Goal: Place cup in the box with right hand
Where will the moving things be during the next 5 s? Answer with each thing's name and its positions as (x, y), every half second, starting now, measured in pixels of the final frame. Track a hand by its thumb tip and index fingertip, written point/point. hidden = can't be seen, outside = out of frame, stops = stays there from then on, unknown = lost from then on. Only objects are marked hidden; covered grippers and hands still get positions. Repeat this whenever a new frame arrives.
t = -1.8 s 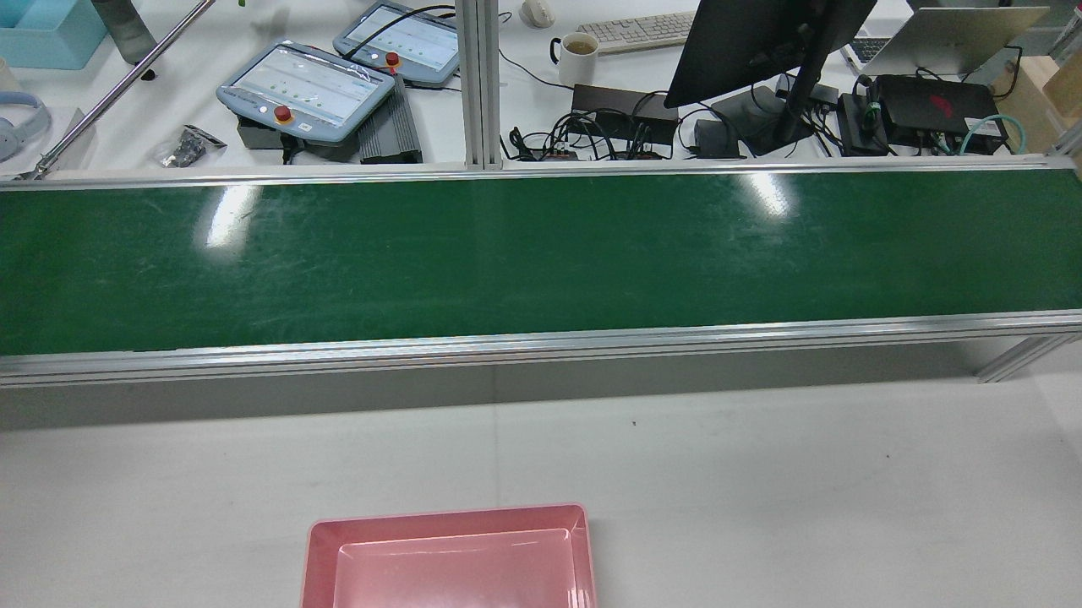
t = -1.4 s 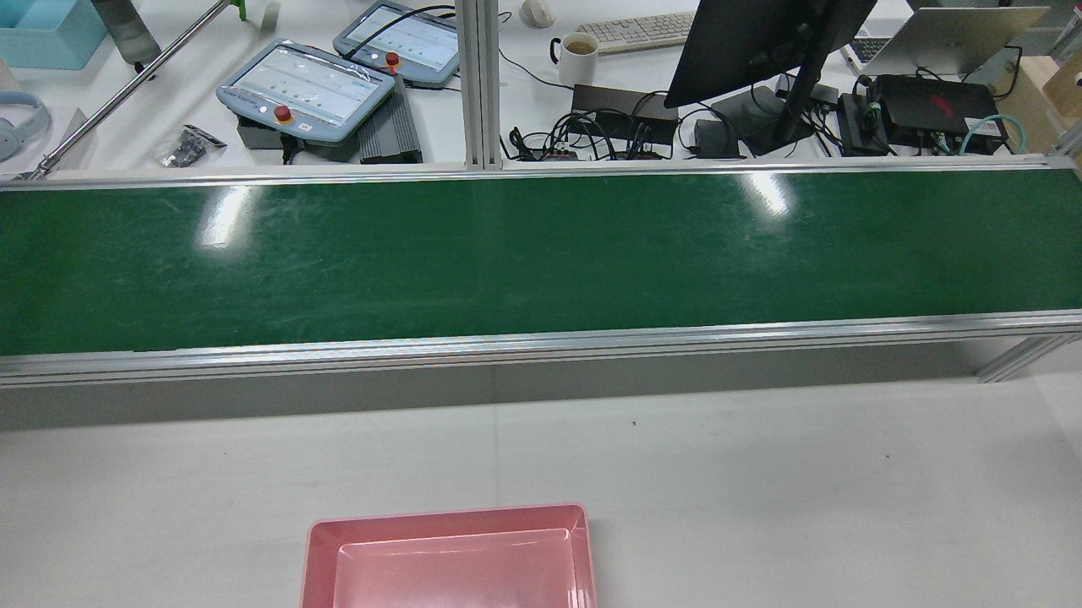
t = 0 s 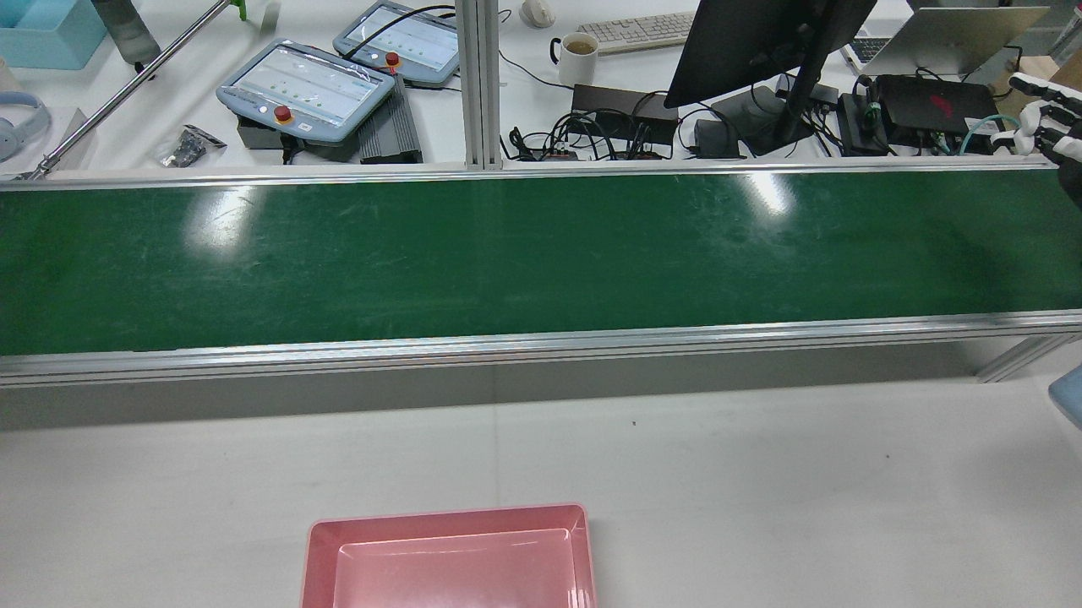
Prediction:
light blue plastic cup: hidden hidden hidden (0, 241) (4, 231) (19, 222) (38, 217) (58, 213) (80, 212) (103, 211) (142, 210)
white and black robot hand: (992, 140)/(1013, 78) (992, 140)/(1013, 78) (991, 139)/(1011, 76) (991, 137)/(1011, 75) (991, 136)/(1011, 74) (990, 134)/(1010, 74) (989, 133)/(1009, 73) (987, 132)/(1008, 73) (979, 126)/(998, 69) (970, 119)/(988, 66) (853, 112)/(853, 69)

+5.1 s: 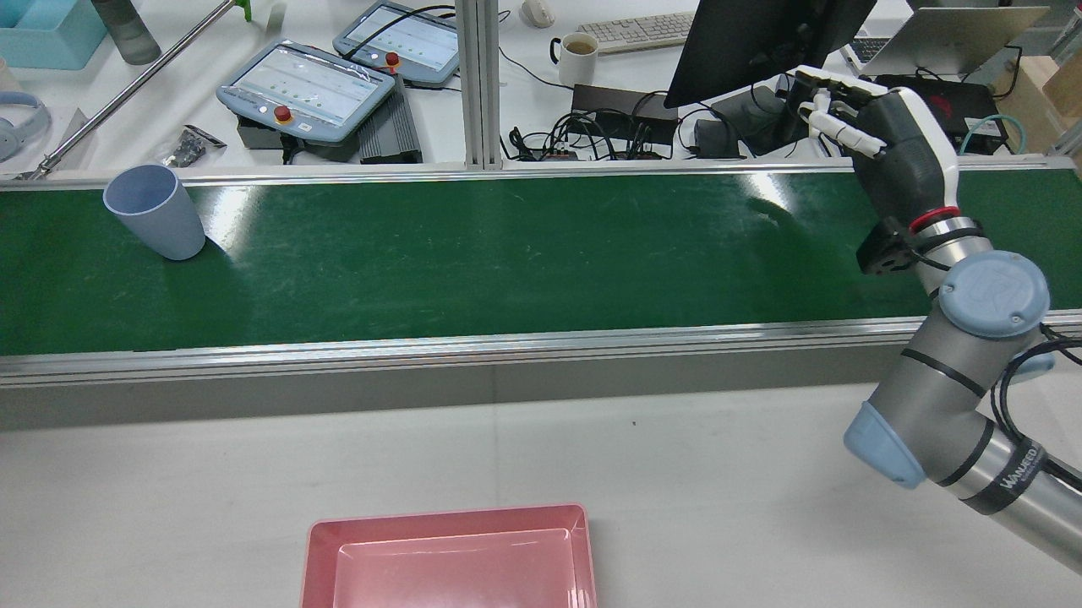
light blue plastic cup: (155, 209) (188, 209) (221, 208) (256, 206) (297, 206) (319, 204) (351, 204) (383, 203) (418, 202) (452, 201) (480, 201)
white and black robot hand: (801, 110)/(795, 71) (732, 120)/(728, 81) (663, 131)/(662, 91) (612, 154)/(617, 116) (578, 154)/(581, 122) (578, 157)/(580, 123) (577, 176)/(583, 129) (575, 194)/(585, 135) (573, 206)/(585, 141) (571, 209)/(581, 146) (570, 213)/(580, 150)

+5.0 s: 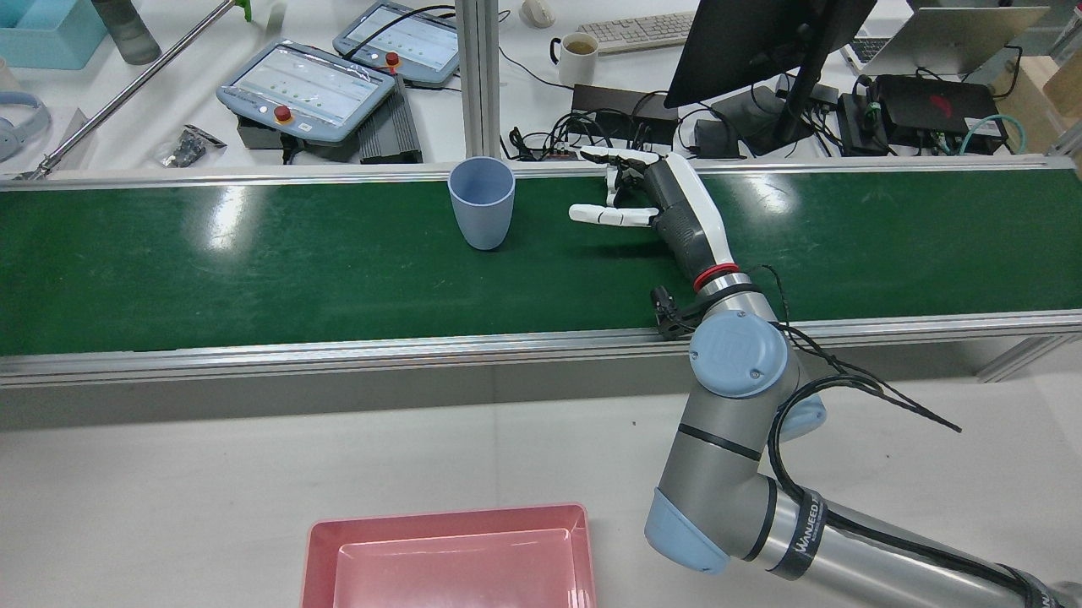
light blue plastic cup: (482, 201) (508, 199) (536, 199) (549, 199) (582, 199) (587, 199) (589, 205) (576, 215) (563, 225) (476, 441) (451, 535)
white and black robot hand: (570, 213)/(580, 150) (559, 213)/(569, 150) (553, 211)/(563, 150) (553, 211)/(563, 150) (551, 213)/(563, 153) (551, 216)/(566, 157) (554, 222)/(565, 164) (542, 238)/(545, 171) (529, 253)/(524, 177) (443, 492)/(424, 392) (418, 584)/(398, 477)

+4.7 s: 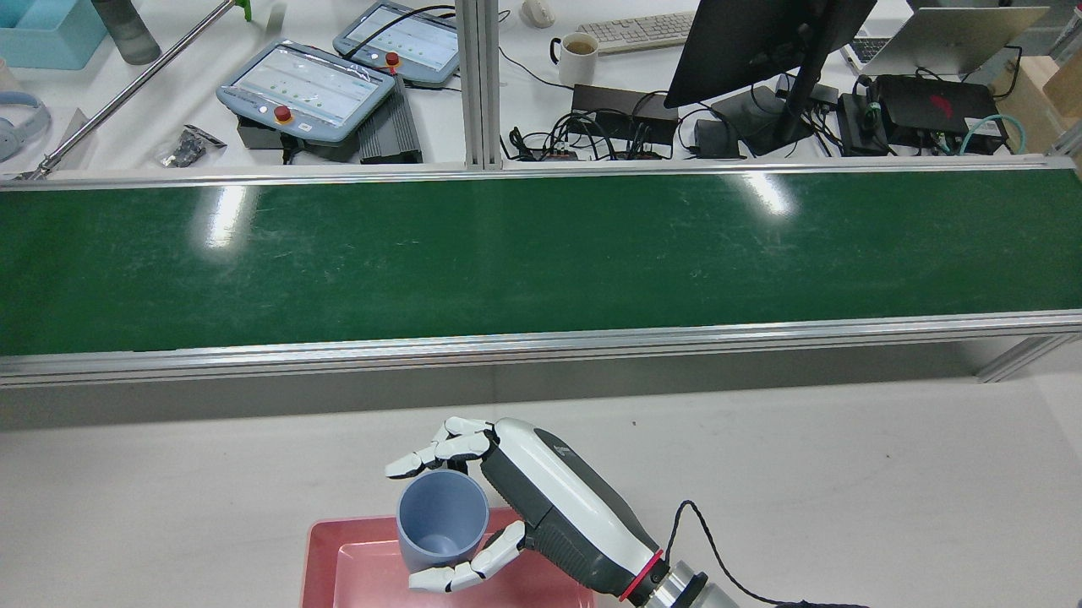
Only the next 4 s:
light blue plastic cup: (443, 522) (457, 543) hidden hidden hidden hidden hidden hidden hidden
white and black robot hand: (411, 581)/(387, 471) (422, 586)/(404, 481) (469, 539)/(446, 442) (537, 461)/(501, 375) (639, 353)/(604, 273) (767, 223)/(743, 144) (904, 124)/(893, 45) outside outside

